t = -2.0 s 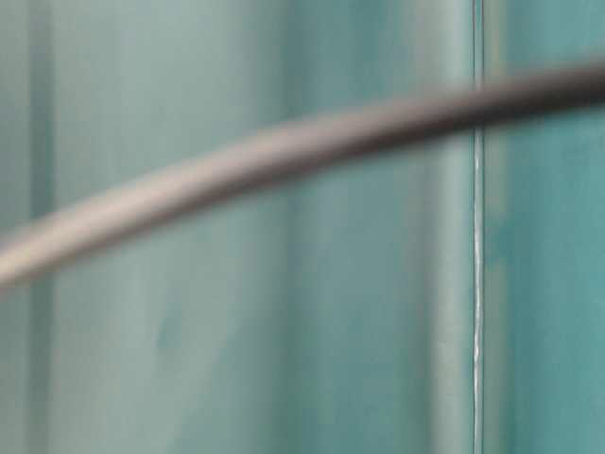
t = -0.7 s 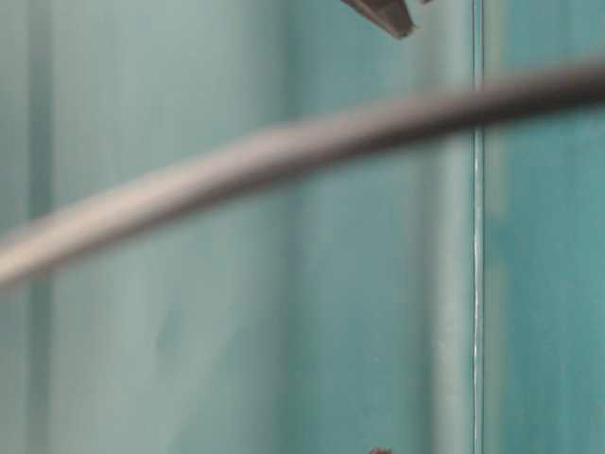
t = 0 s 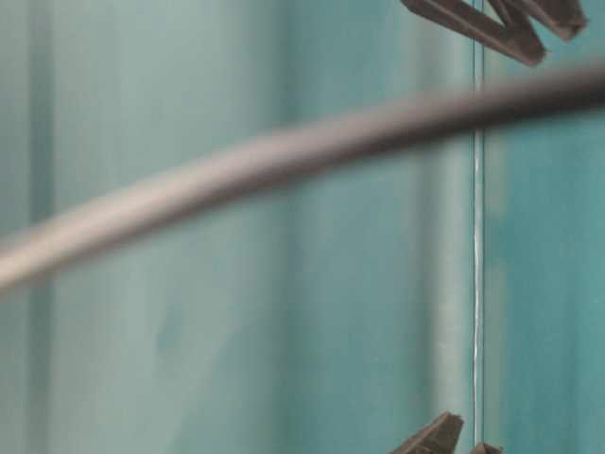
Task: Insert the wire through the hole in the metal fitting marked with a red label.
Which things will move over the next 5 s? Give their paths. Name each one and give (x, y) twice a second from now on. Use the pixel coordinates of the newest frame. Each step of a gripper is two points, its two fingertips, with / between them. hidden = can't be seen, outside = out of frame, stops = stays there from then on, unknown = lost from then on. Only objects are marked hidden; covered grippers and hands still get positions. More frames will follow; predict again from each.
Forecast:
thin white wire: hidden hidden hidden hidden hidden hidden hidden hidden (553, 110) (541, 72) (548, 46)
left gripper: (455, 416)/(493, 447) (453, 414)/(493, 445) (453, 414)/(493, 445) (458, 418)/(495, 448) (458, 418)/(495, 448) (463, 424)/(495, 452) (467, 427)/(497, 452) (458, 421)/(495, 448) (430, 407)/(461, 427) (436, 424)/(453, 436) (452, 435)/(459, 440)
right gripper: (538, 61)/(575, 34) (596, 84)/(603, 57) outside outside outside outside outside outside (560, 65)/(570, 53) (547, 29)/(556, 23) (553, 3)/(561, 3)

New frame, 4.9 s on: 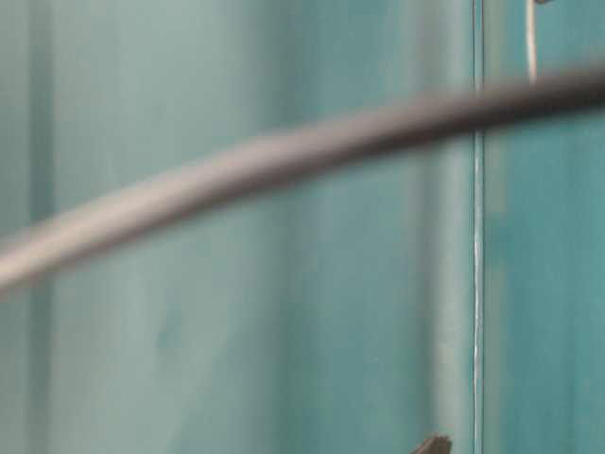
thin white wire: (531, 42) (594, 57) hidden hidden hidden hidden hidden hidden hidden hidden hidden
left gripper: (441, 438)/(447, 443) (494, 428)/(501, 433) (536, 435)/(544, 441) outside outside outside outside outside outside outside outside
right gripper: (537, 0)/(545, 0) (596, 9)/(603, 9) outside outside outside outside outside outside outside outside outside

